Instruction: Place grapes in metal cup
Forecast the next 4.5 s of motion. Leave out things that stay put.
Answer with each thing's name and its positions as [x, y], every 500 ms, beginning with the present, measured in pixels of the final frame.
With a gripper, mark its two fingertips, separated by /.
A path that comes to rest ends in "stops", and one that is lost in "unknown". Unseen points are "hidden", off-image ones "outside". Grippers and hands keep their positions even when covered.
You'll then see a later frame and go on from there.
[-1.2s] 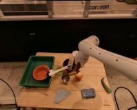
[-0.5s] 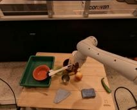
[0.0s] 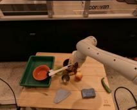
bunch of red grapes: [74, 68] [74, 68] [73, 69] [70, 71] [67, 73] [66, 75] [66, 76] [66, 77] [66, 78] [66, 79]
robot's right gripper: [76, 64]/[75, 64] [75, 65]/[74, 64] [74, 65]/[73, 65] [70, 67]/[69, 67] [68, 70]/[67, 69] [66, 72]/[65, 72] [65, 73]/[64, 73] [66, 74]/[62, 74] [72, 76]/[58, 74] [73, 76]/[58, 73]

